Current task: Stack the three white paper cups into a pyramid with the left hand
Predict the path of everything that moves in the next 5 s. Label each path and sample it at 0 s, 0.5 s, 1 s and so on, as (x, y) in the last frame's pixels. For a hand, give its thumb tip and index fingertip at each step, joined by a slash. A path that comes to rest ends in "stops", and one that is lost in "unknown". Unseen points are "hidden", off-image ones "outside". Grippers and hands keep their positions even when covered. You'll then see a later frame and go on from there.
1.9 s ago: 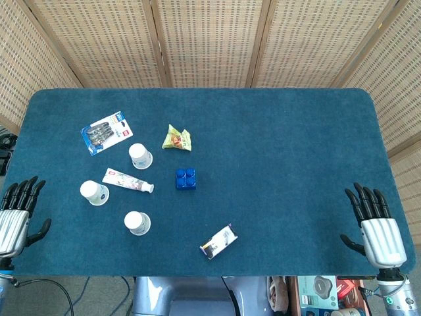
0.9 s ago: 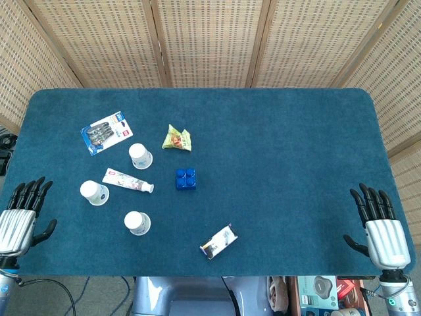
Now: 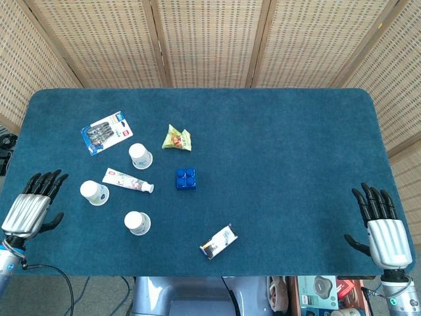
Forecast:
white paper cup: (95, 193) (95, 193) (95, 193) (95, 193) (95, 193) (94, 196) (98, 200) (105, 218) (109, 222) (112, 222) (114, 222)
left robot hand: (62, 213)/(67, 175) (68, 209)/(76, 169) (76, 205)/(86, 167) (85, 208)/(96, 172) (86, 206)/(94, 178) (87, 206)/(95, 181) (89, 210)/(98, 185) (96, 228)/(107, 203) (99, 231)/(110, 205) (102, 228)/(115, 196) (101, 215)/(114, 177)
right robot hand: (345, 235)/(353, 189) (345, 234)/(353, 188) (345, 234)/(353, 188) (347, 233)/(357, 187) (348, 232)/(359, 186) stops

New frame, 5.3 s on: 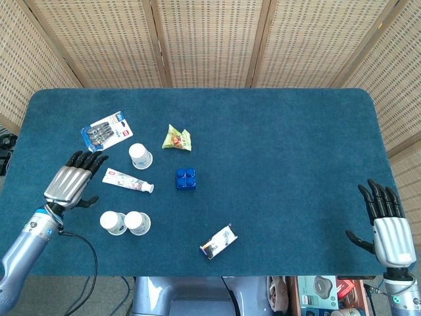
white paper cup: (141, 157) (141, 157) (141, 157) (141, 157) (141, 157) (140, 159) (144, 161) (140, 172) (130, 203) (118, 216) (114, 217)
left robot hand: (97, 197)/(108, 157) (106, 175)/(112, 135) (117, 166)/(123, 129) (129, 168)/(135, 134) (136, 166)/(140, 139) (136, 168)/(140, 142) (138, 170)/(143, 144) (132, 180)/(138, 155) (120, 211)/(130, 185) (107, 223)/(119, 198) (105, 224)/(117, 199)

